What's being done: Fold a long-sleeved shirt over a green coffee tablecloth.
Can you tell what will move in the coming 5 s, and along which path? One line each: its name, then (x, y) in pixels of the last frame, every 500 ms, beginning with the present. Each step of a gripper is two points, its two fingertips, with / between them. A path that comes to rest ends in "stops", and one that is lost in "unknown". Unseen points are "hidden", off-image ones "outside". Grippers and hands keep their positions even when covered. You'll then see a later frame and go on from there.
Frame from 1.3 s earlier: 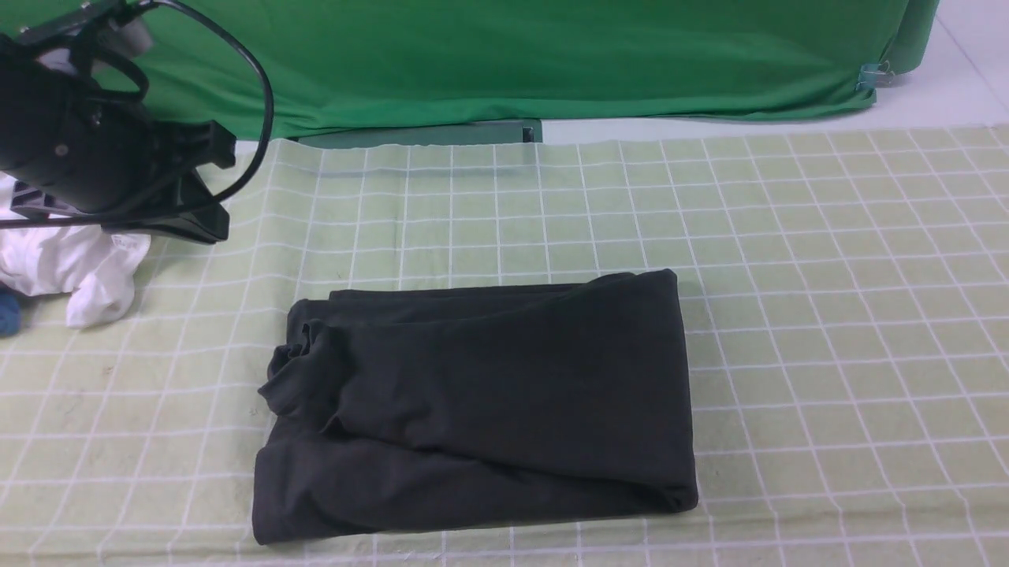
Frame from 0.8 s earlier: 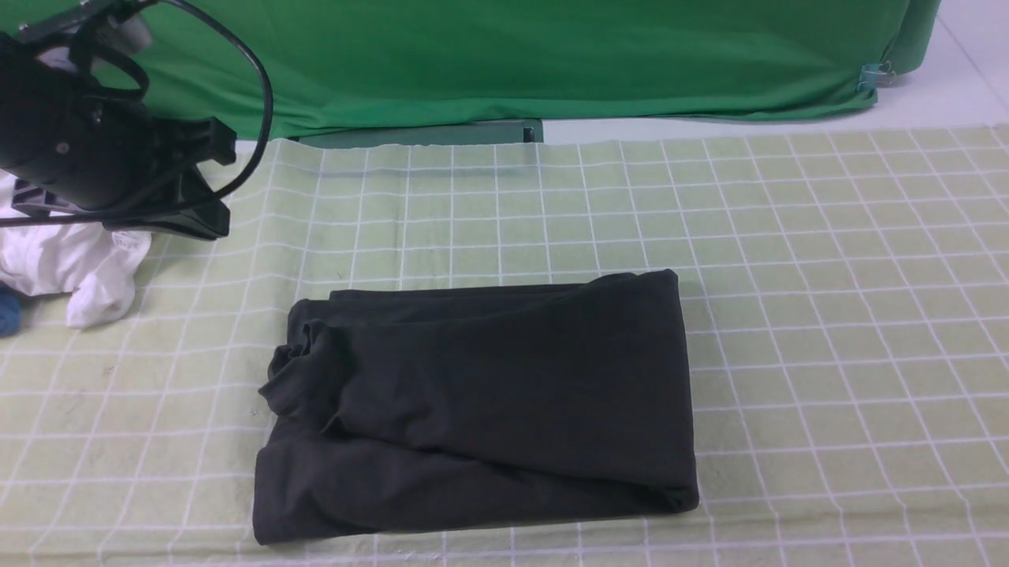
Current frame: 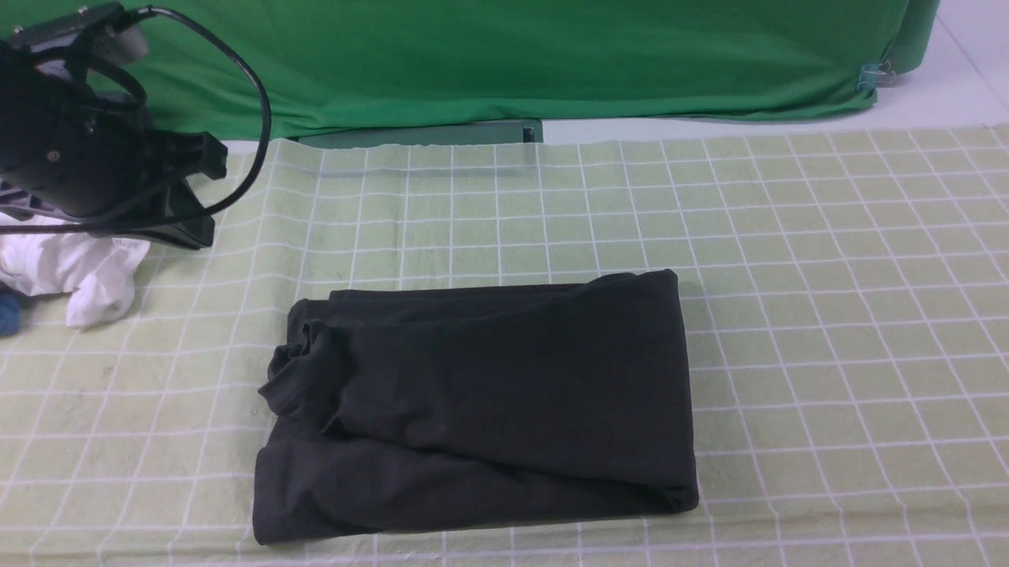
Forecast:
robot's left gripper: (202, 231)/(204, 231) (212, 243)/(213, 243) (204, 246)/(206, 246) (85, 111)/(87, 112) outside (3, 383)/(6, 384) outside (13, 469)/(15, 469) (37, 478)/(40, 478) (46, 479)/(49, 479) (45, 479)/(49, 479)

